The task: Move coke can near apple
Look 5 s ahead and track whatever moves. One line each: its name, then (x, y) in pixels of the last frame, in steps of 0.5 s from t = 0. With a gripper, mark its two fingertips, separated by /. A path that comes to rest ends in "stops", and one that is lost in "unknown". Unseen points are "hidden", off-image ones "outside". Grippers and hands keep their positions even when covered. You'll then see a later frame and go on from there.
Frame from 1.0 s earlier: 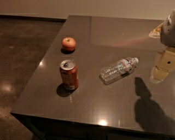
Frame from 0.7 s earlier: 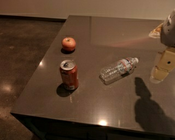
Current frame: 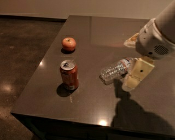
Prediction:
red coke can: (69, 75) (69, 75) (69, 75) (69, 75) (69, 75) (69, 73) (66, 69) (66, 57) (66, 48) (66, 46) (65, 46)
robot gripper with yellow fingers: (126, 89)/(125, 44) (103, 90)/(105, 48) (80, 91)/(84, 53) (72, 90)/(79, 54) (65, 88)/(73, 56) (62, 79)/(67, 61) (59, 72)/(65, 58) (59, 60)/(65, 47) (59, 50)/(66, 39) (58, 48)/(65, 37) (57, 48)/(64, 37)

